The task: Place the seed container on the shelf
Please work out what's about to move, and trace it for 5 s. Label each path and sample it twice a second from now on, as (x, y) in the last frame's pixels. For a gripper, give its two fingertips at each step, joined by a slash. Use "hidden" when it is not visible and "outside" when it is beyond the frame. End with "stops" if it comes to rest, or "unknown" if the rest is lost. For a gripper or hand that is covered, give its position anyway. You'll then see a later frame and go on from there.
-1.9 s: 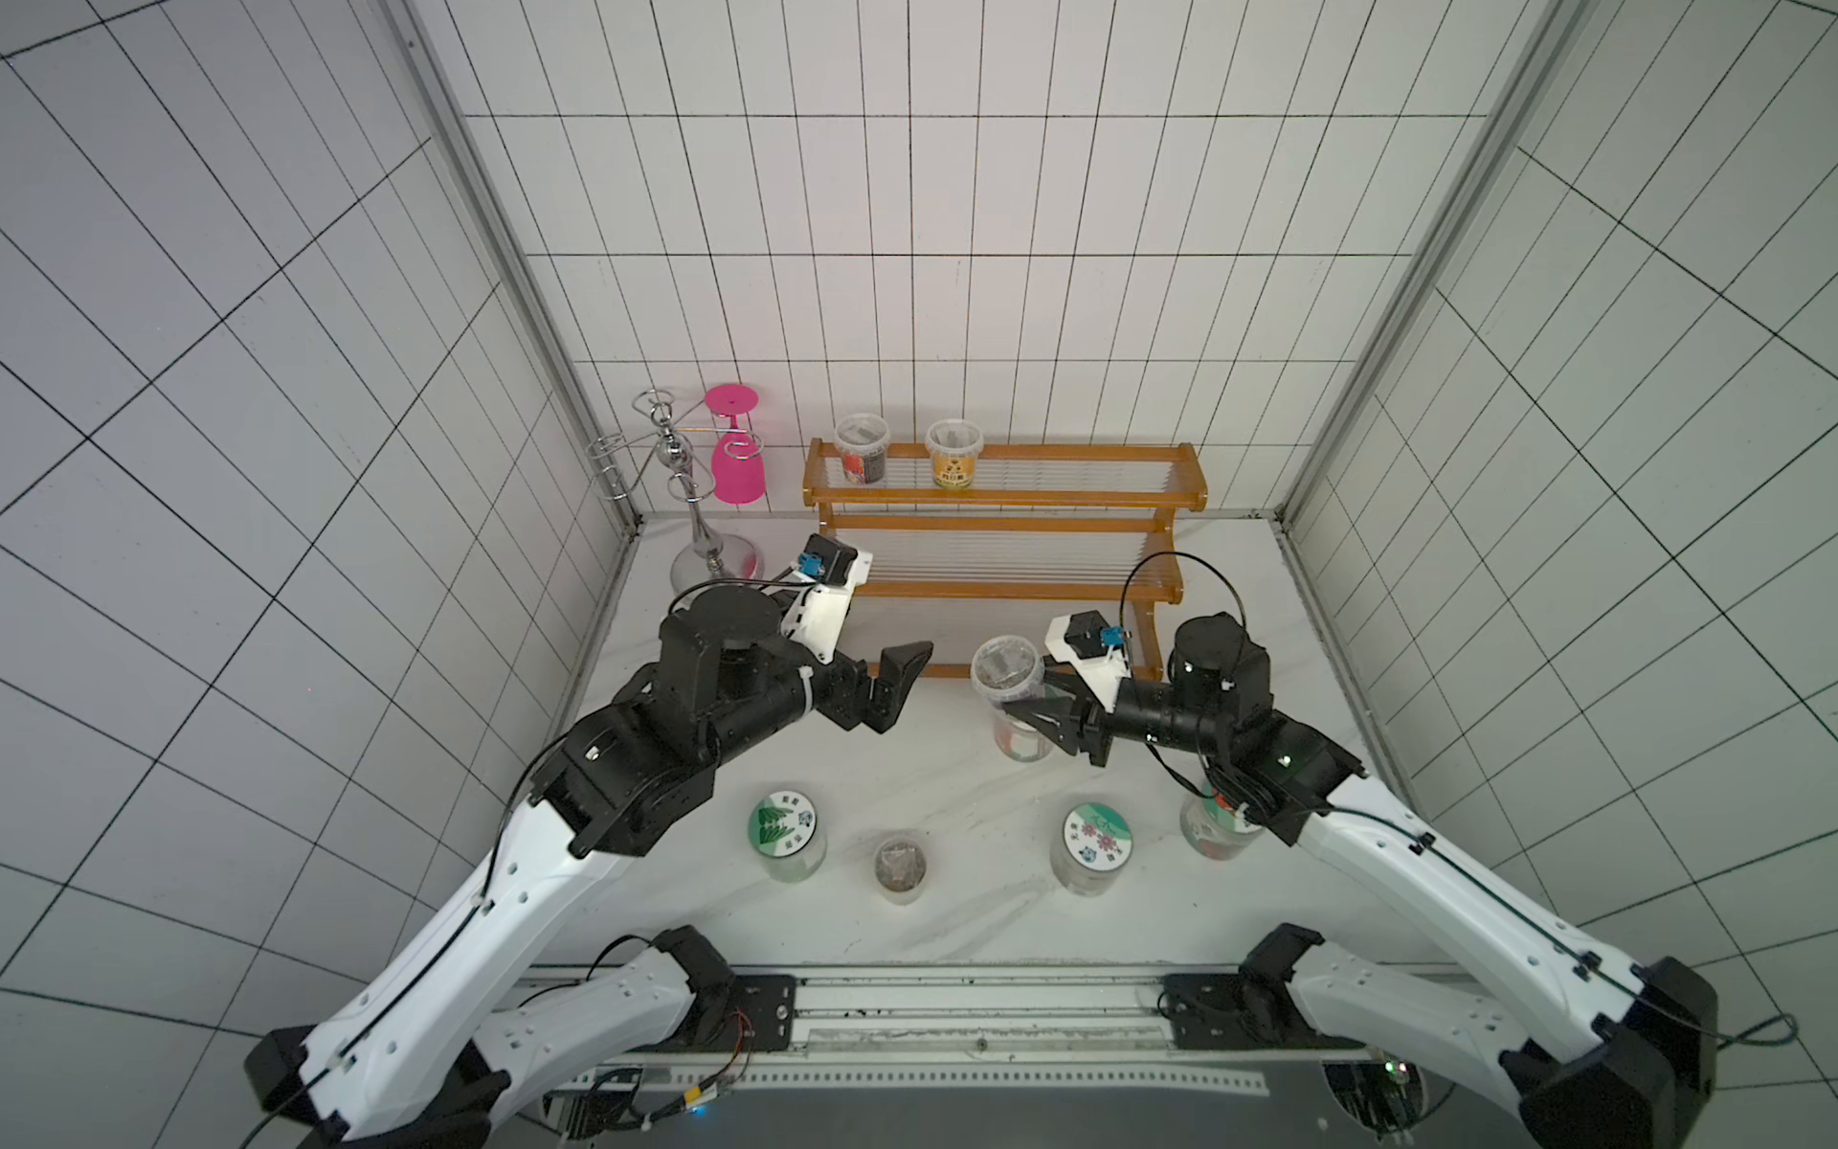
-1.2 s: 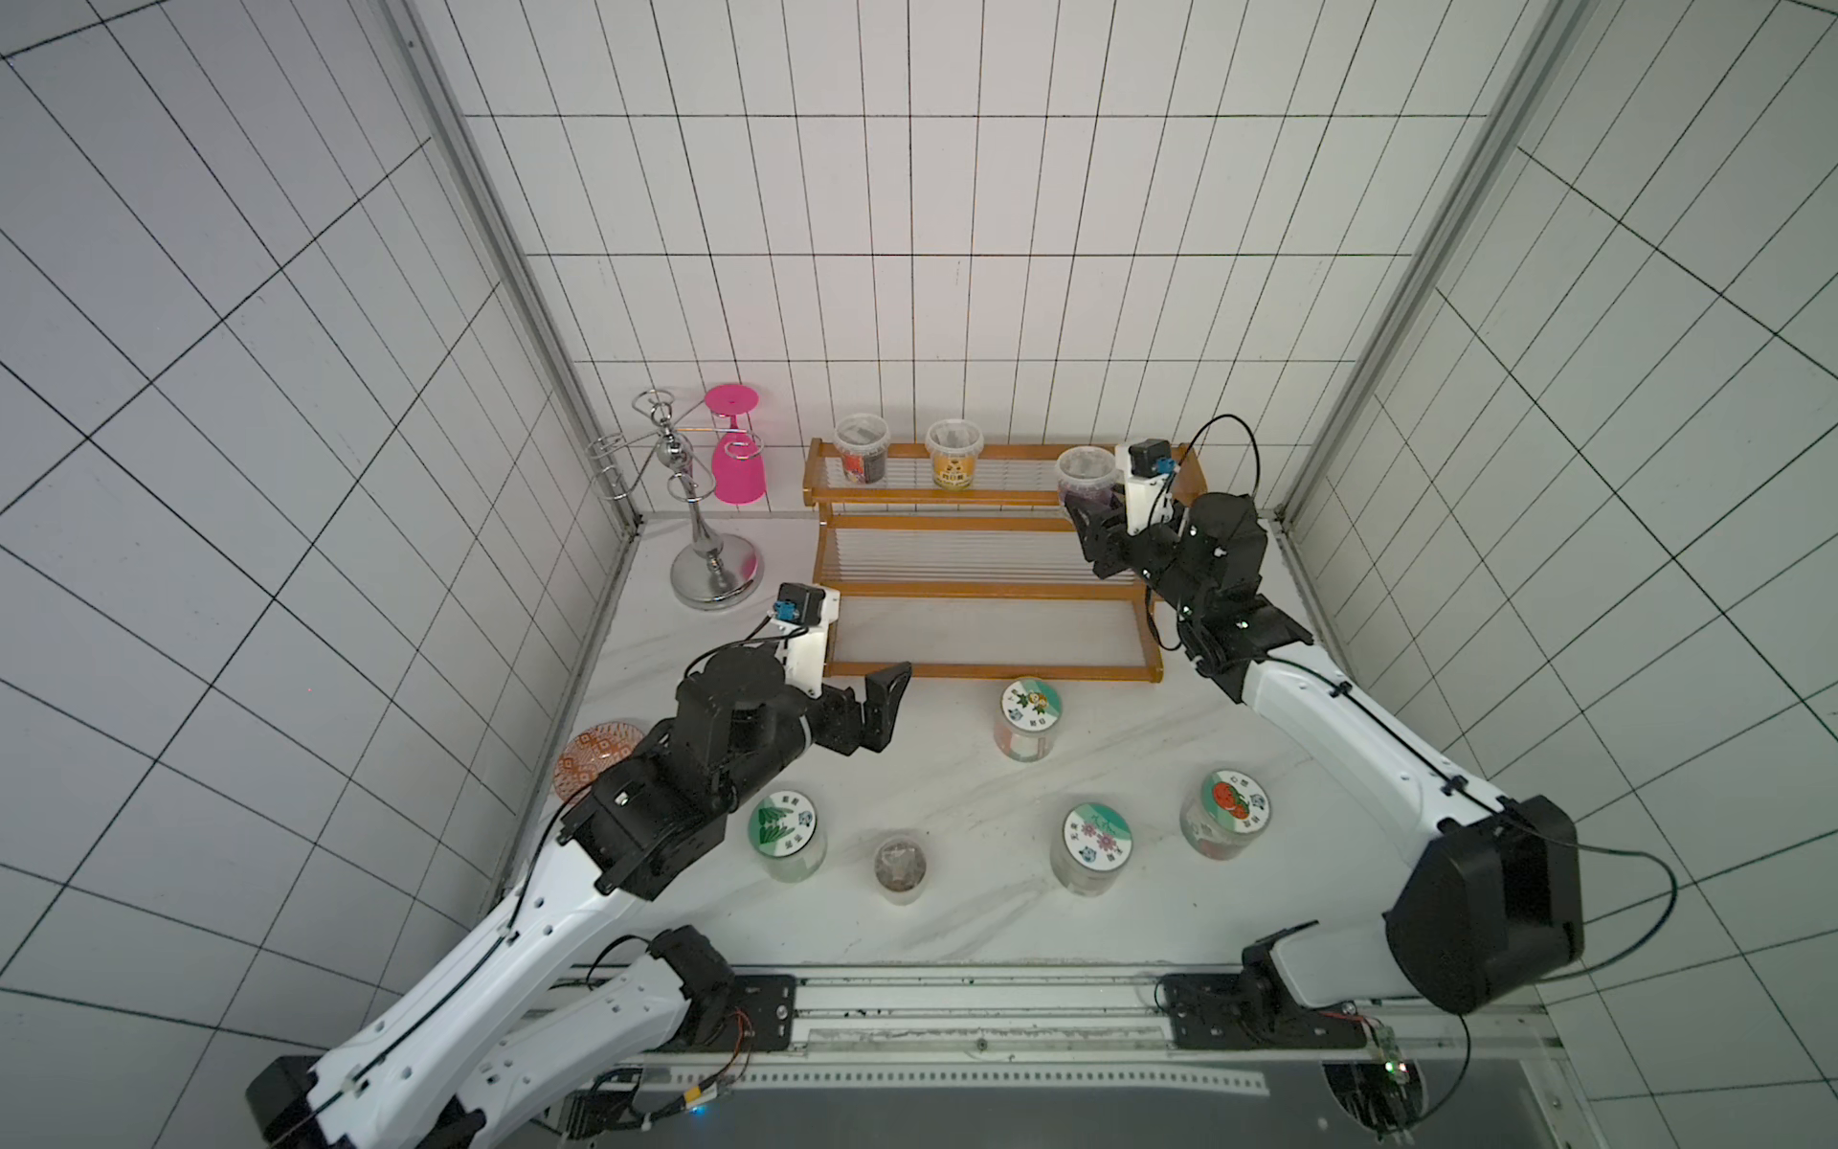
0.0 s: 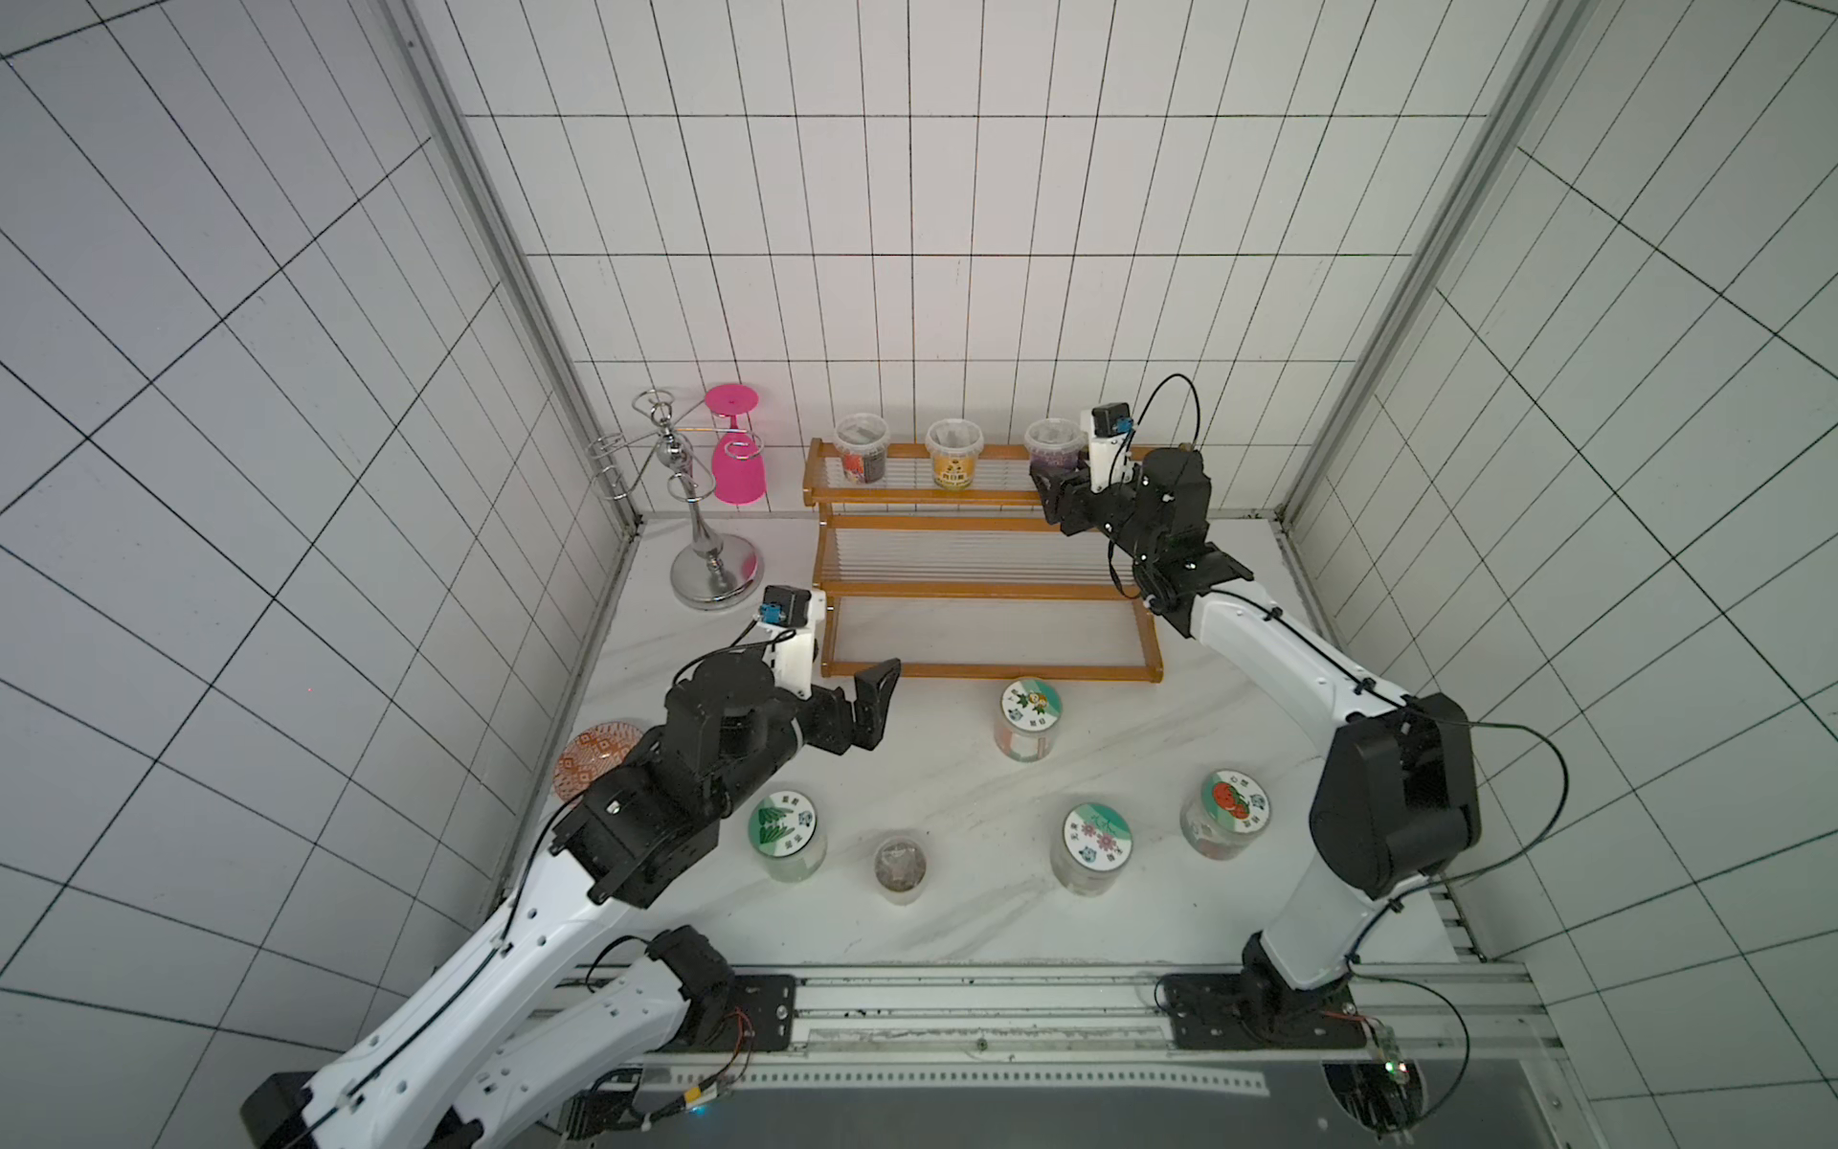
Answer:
robot's left gripper: (818, 645)/(896, 665) (817, 647)/(894, 666) (831, 658)/(906, 679) (881, 743)/(949, 781) (865, 827)/(939, 861) (857, 860)/(927, 882) (869, 863)/(929, 881) (867, 852)/(921, 866) (868, 717)/(928, 725) (893, 709)/(953, 719) (913, 710)/(971, 719)
robot's right gripper: (1033, 465)/(1074, 452) (1038, 471)/(1093, 452) (1063, 514)/(1111, 498) (1075, 627)/(1127, 609) (1045, 751)/(1094, 730) (1029, 786)/(1080, 762) (1031, 785)/(1082, 760) (1026, 785)/(1076, 753) (999, 769)/(1038, 705) (943, 751)/(974, 677) (926, 750)/(946, 677)

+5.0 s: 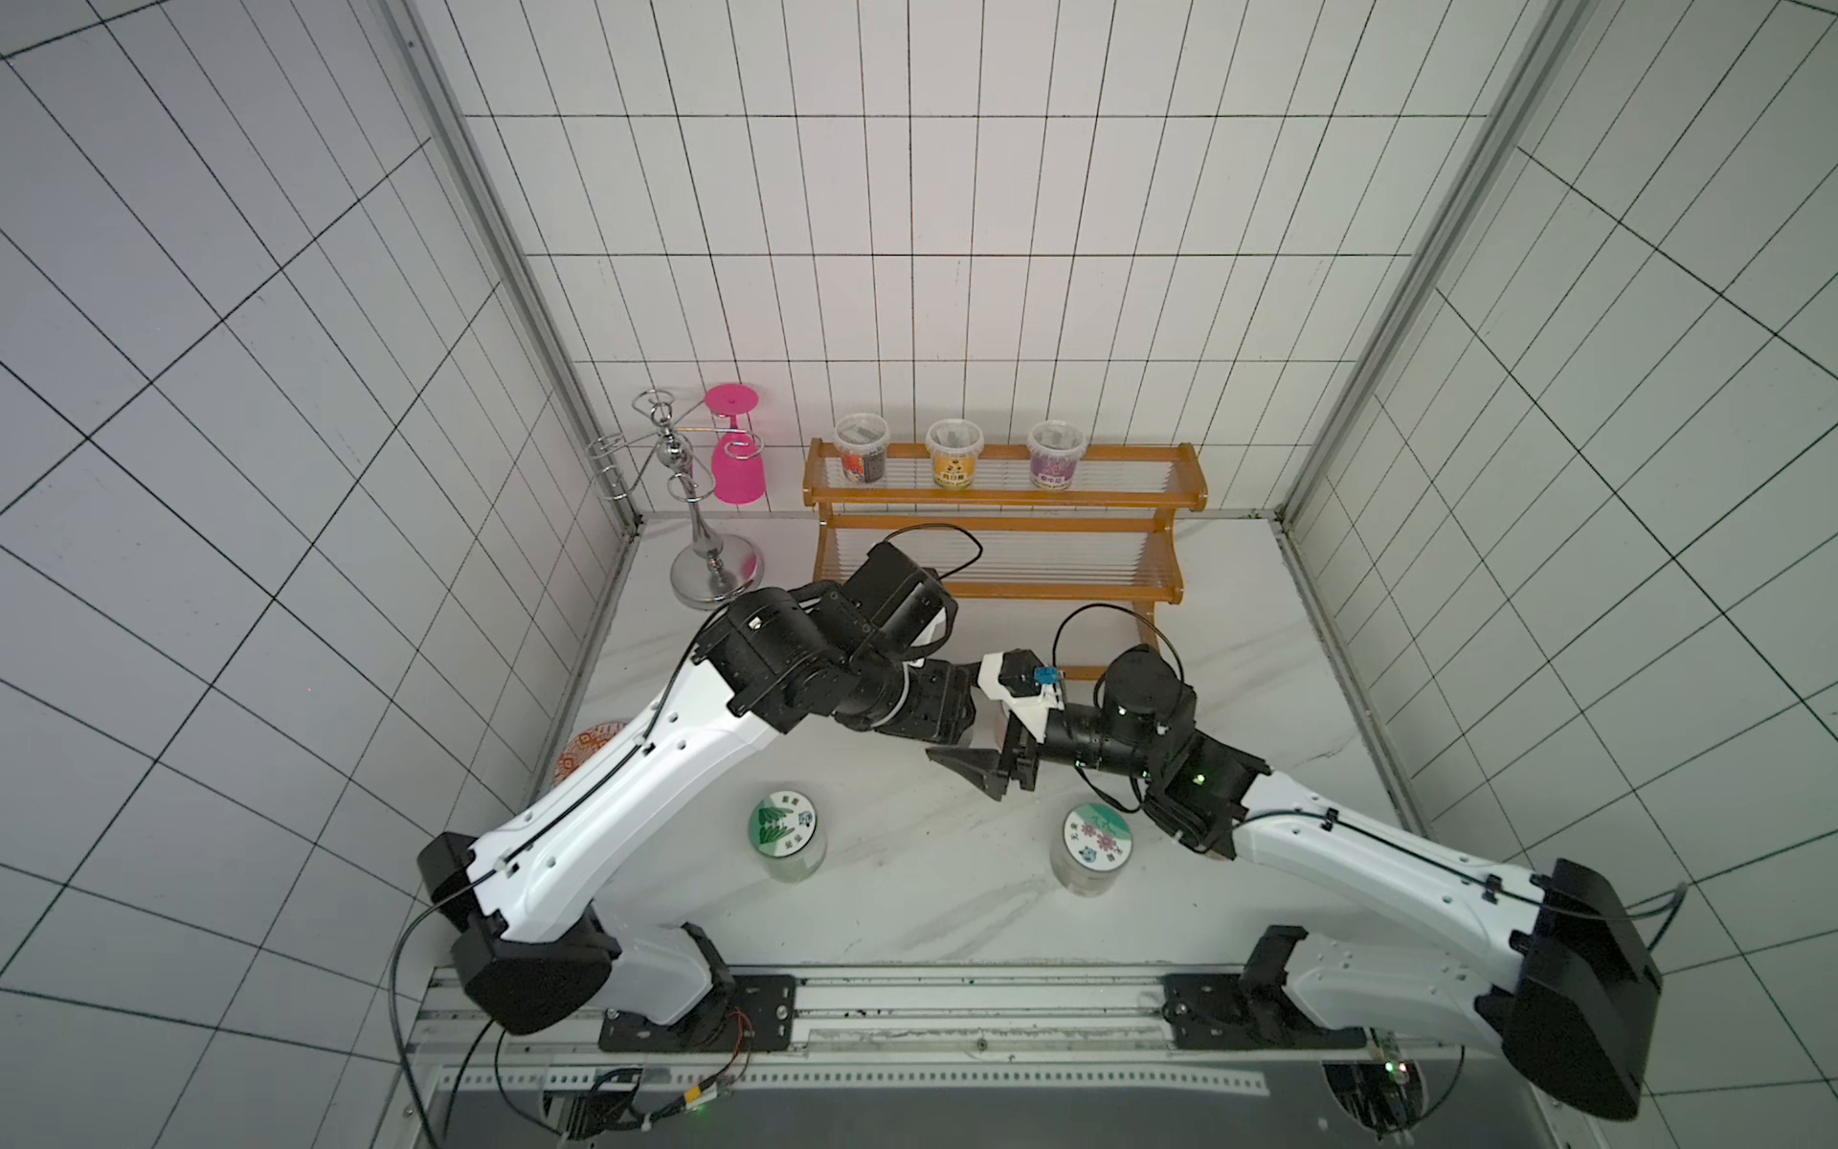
small clear cup with dark seeds: hidden hidden (979, 689) (1052, 574) (1096, 519) (1138, 468) (1151, 449) stops
robot's left gripper: (912, 710)/(971, 719) (913, 706)/(977, 715) (884, 660)/(968, 678) (812, 669)/(895, 687) (808, 668)/(892, 685) (797, 671)/(881, 687) stops
robot's right gripper: (927, 751)/(948, 676) (926, 740)/(938, 693) (935, 711)/(948, 669) (1025, 593)/(1053, 564) (1133, 478)/(1170, 464) (1133, 458)/(1169, 449) (1126, 455)/(1162, 447) (1120, 455)/(1168, 443) (1126, 459)/(1180, 446) stops

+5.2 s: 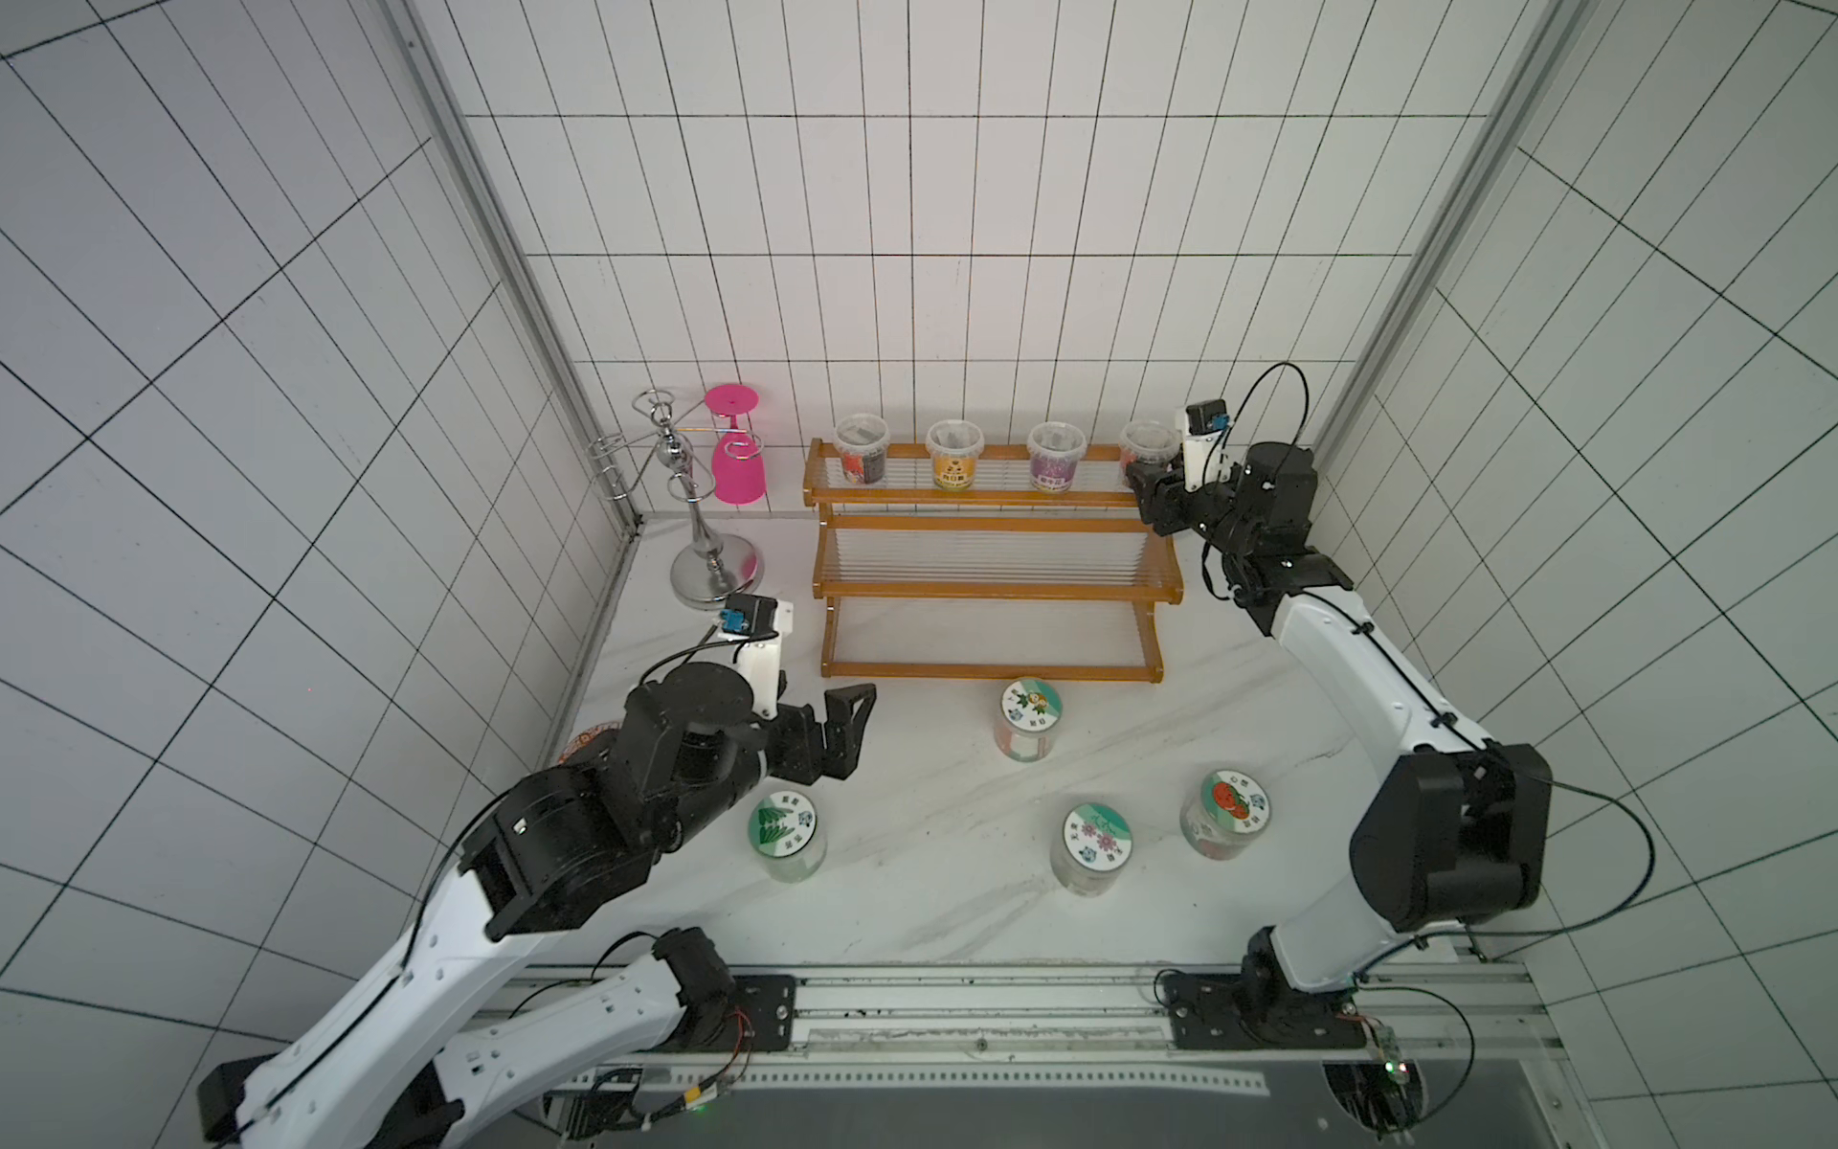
robot's left gripper: (789, 678)/(873, 692) (787, 679)/(871, 694) (791, 690)/(874, 705) (804, 706)/(885, 725) (814, 713)/(893, 733) (812, 714)/(891, 733) (809, 714)/(888, 734) (806, 715)/(886, 734) (860, 706)/(931, 742) (951, 694)/(1003, 756) (1000, 691)/(1041, 764)
robot's right gripper: (1131, 466)/(1171, 455) (1127, 464)/(1172, 451) (1143, 498)/(1201, 489) (1066, 658)/(1128, 650) (1022, 723)/(1088, 712) (1000, 723)/(1065, 711) (990, 713)/(1055, 699) (996, 712)/(1052, 699) (1023, 680)/(1083, 662) (1018, 699)/(1075, 672) (1010, 718)/(1064, 685)

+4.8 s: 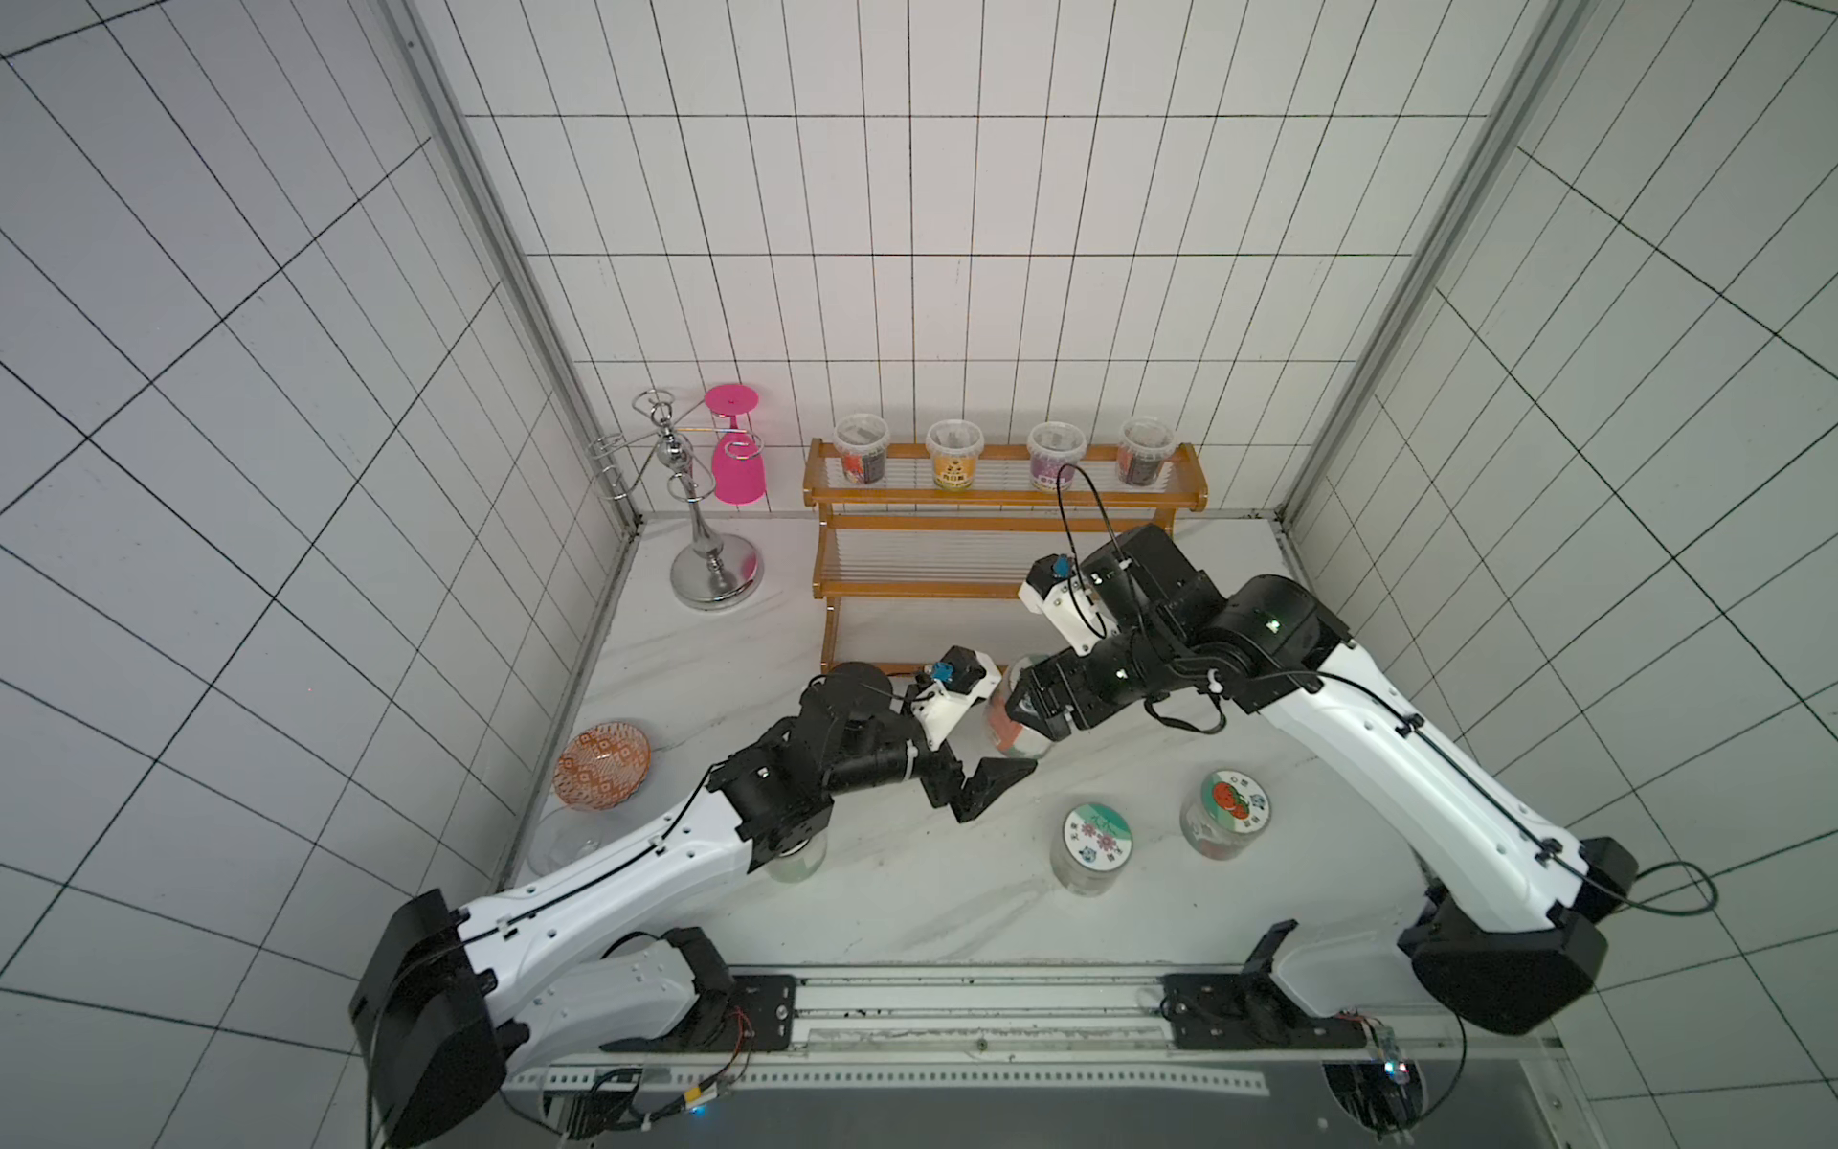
seed jar with orange label: (1025, 710) (1021, 716) (1017, 723) (974, 673) (912, 603) (875, 557) (873, 543) stops
robot's left gripper: (990, 694)/(1032, 765) (1008, 691)/(1047, 763) (1017, 700)/(1046, 753) (952, 657)/(998, 690) (875, 596)/(928, 604) (861, 566)/(913, 567) (855, 548)/(906, 547) (855, 540)/(909, 540) (840, 547)/(909, 547) (824, 582)/(897, 588) (837, 663)/(904, 674)
robot's right gripper: (1012, 711)/(1066, 680) (1006, 726)/(1058, 692) (1003, 724)/(1060, 686) (1053, 669)/(1127, 628) (1072, 678)/(1149, 642) (1073, 683)/(1150, 649) (1075, 693)/(1151, 659) (1081, 693)/(1157, 661) (1081, 696)/(1157, 664) (1076, 726)/(1150, 698) (1072, 800)/(1148, 781)

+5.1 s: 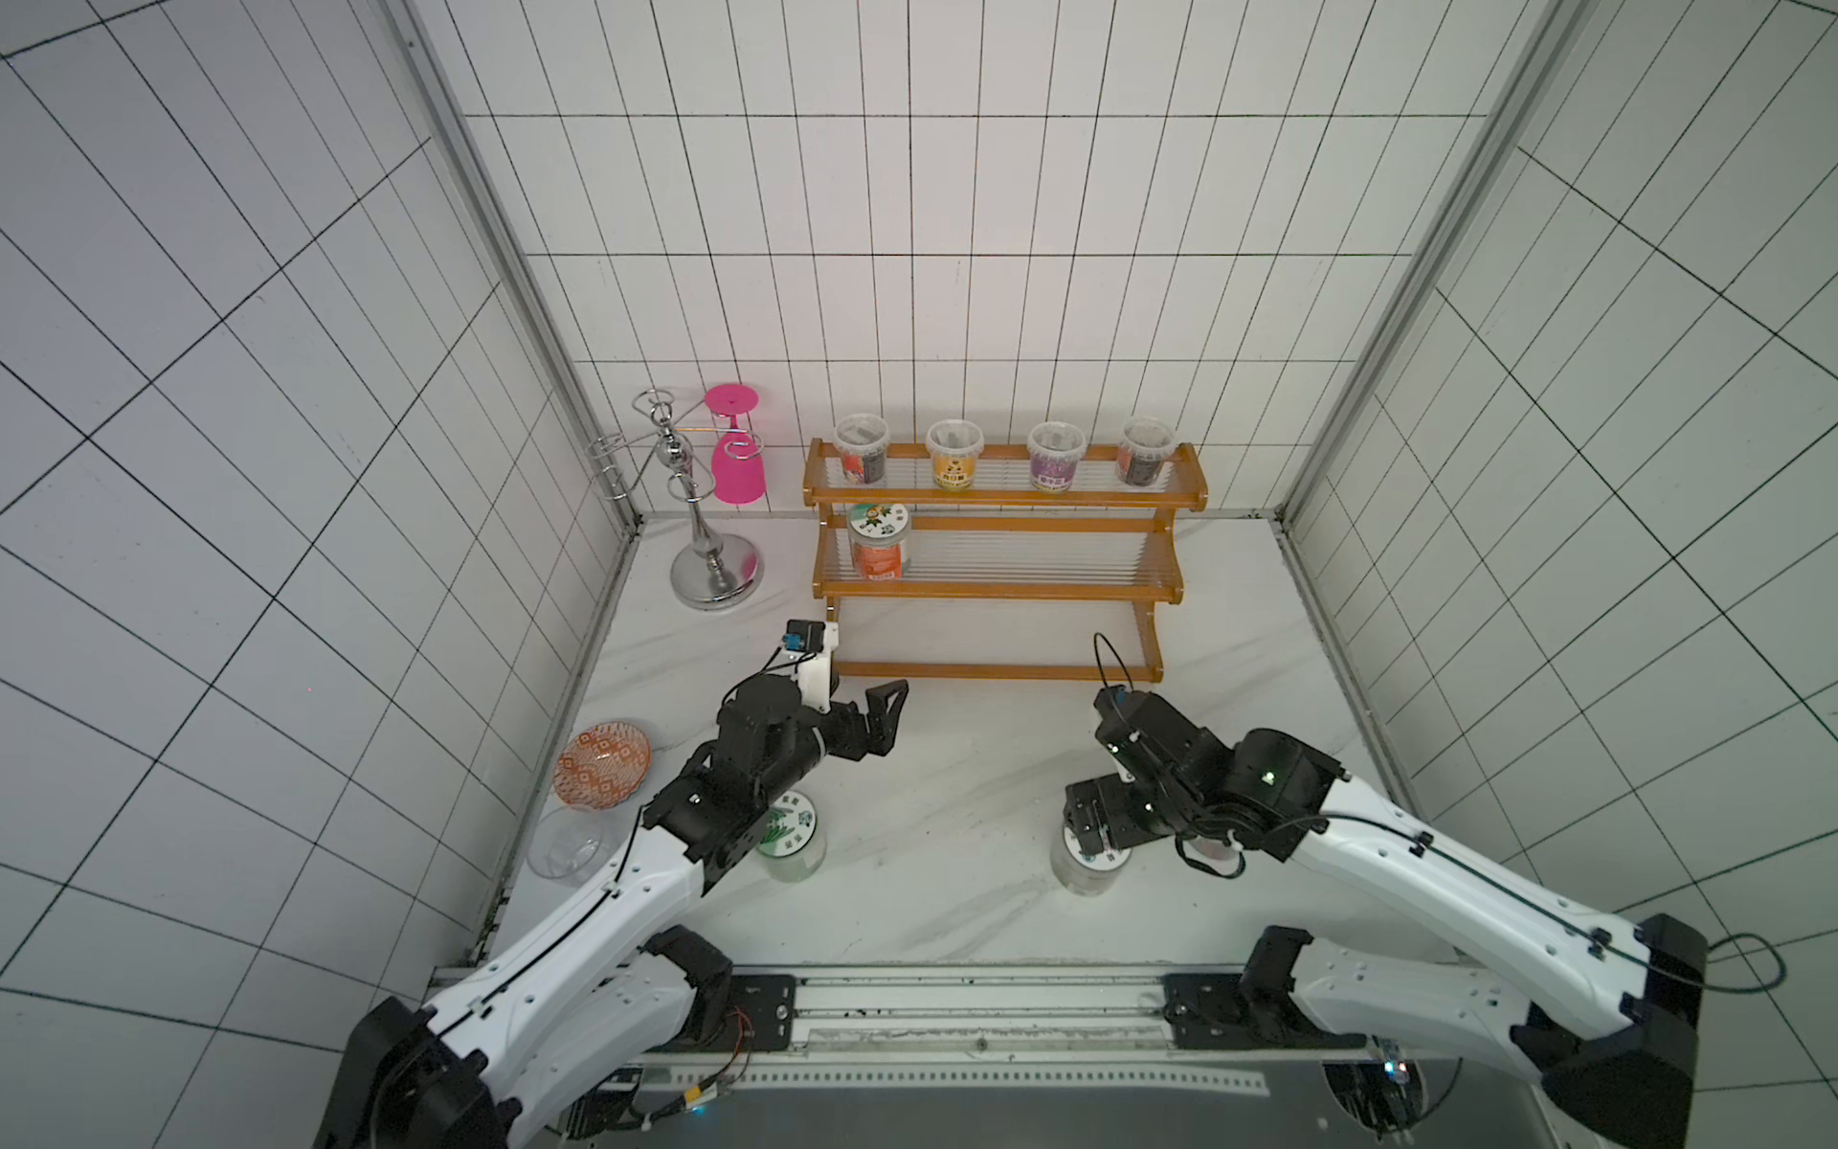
seed jar with pink flower lid: (1091, 847) (1091, 847) (1090, 847) (1083, 842) (1078, 811) (1090, 770) (1073, 775) (1068, 784) (1065, 776) (1027, 699) (985, 608)
robot's left gripper: (840, 676)/(905, 686) (843, 693)/(907, 703) (843, 692)/(906, 703) (843, 693)/(907, 704) (911, 709)/(971, 757) (982, 730)/(1025, 809) (1046, 758)/(1074, 847) (1068, 762)/(1092, 840) (1076, 759)/(1098, 827) (1010, 688)/(1059, 728) (958, 605)/(1012, 619)
robot's right gripper: (1068, 818)/(1144, 797) (1055, 853)/(1133, 835) (1047, 852)/(1124, 837) (1049, 857)/(1115, 842) (1045, 819)/(1112, 796) (1072, 777)/(1140, 745) (1058, 796)/(1119, 755) (1057, 809)/(1115, 766) (1054, 797)/(1122, 747) (1124, 723)/(1209, 688) (1132, 733)/(1219, 704)

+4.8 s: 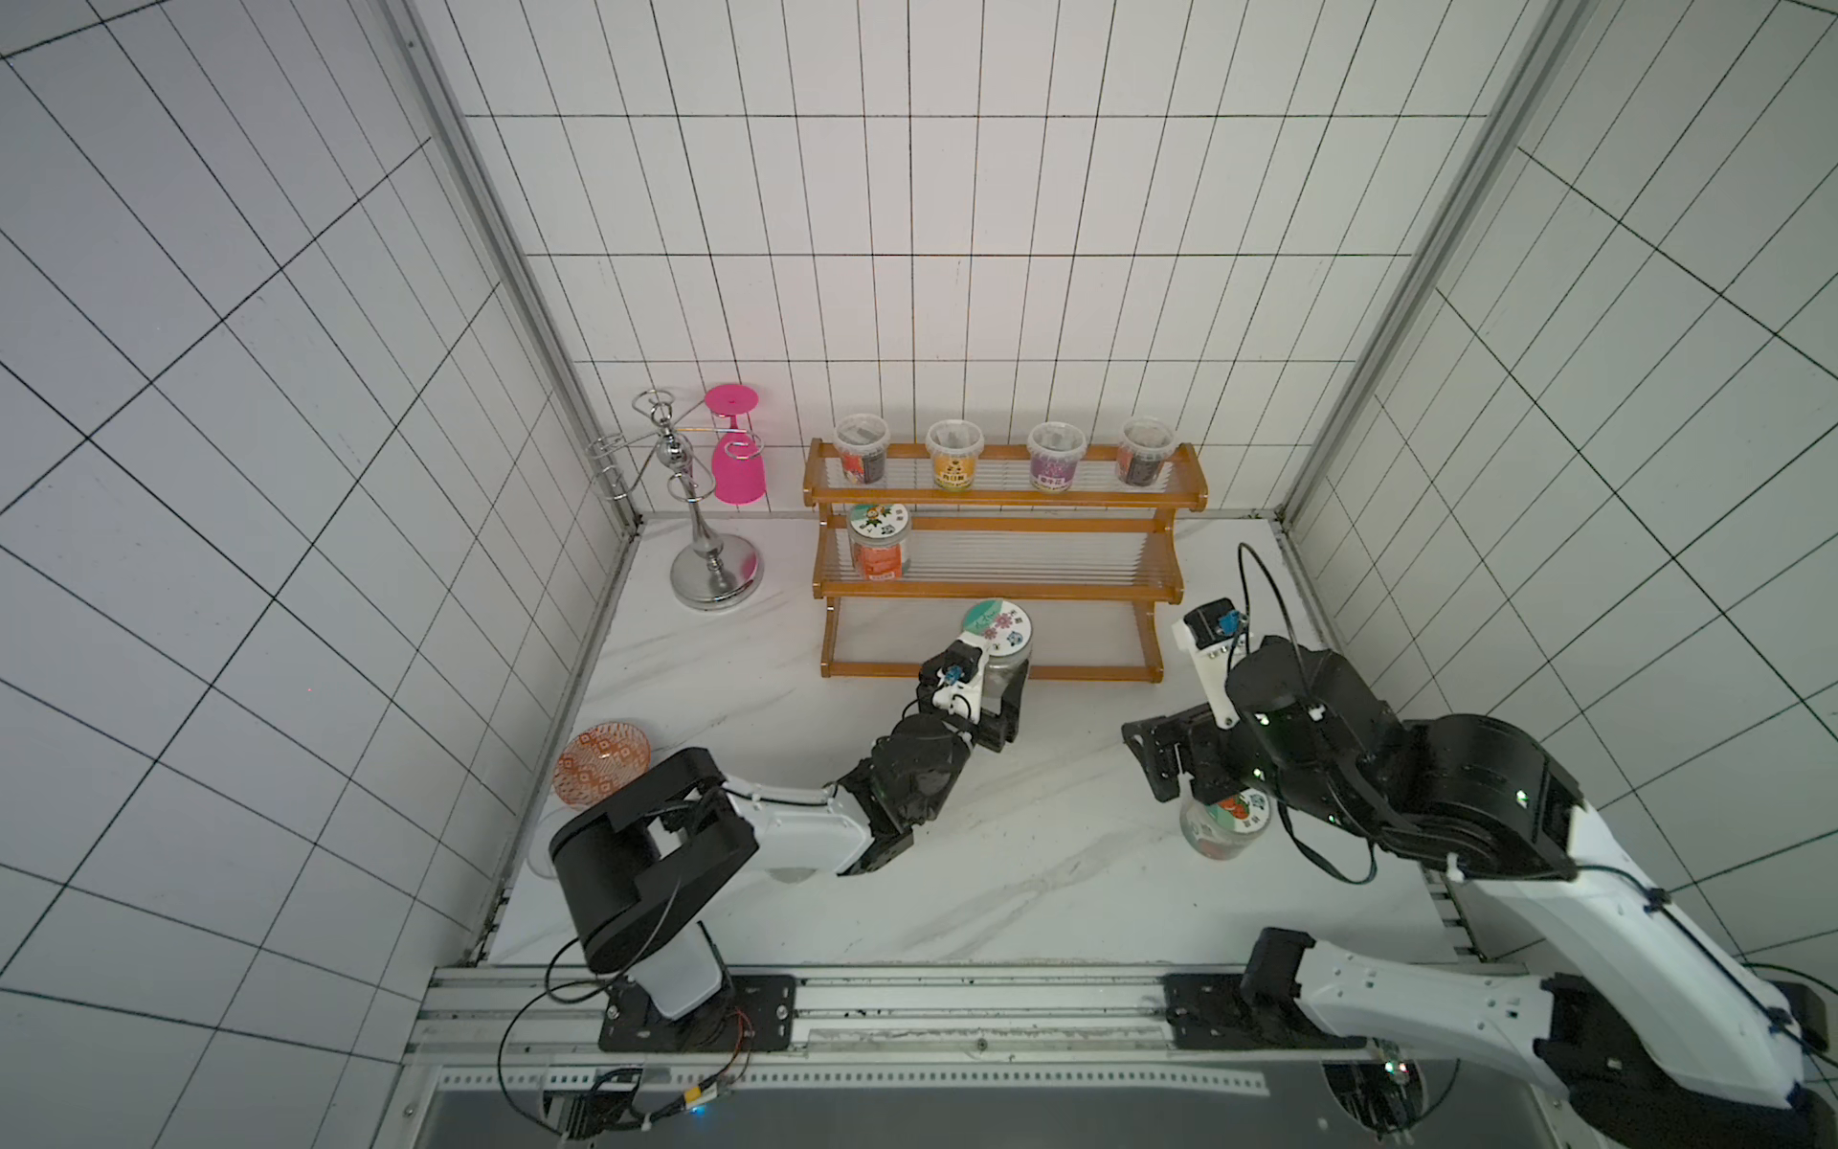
seed jar with pink flower lid: (994, 643) (975, 568) (968, 549) stops
robot's left gripper: (969, 642)/(1023, 664) (952, 572)/(1007, 580) (941, 554)/(993, 559) (941, 546)/(991, 550) (929, 540)/(998, 545) (927, 567)/(999, 577) (879, 618)/(960, 625) (776, 745)/(857, 733) (747, 820)/(823, 788) (749, 848)/(825, 813) (756, 857)/(825, 827)
robot's right gripper: (1128, 730)/(1215, 699) (1140, 735)/(1228, 708) (1138, 746)/(1226, 721) (1146, 746)/(1233, 723) (1147, 748)/(1235, 725) (1146, 749)/(1233, 726) (1113, 760)/(1192, 732) (1042, 777)/(1109, 741) (1024, 788)/(1087, 751) stops

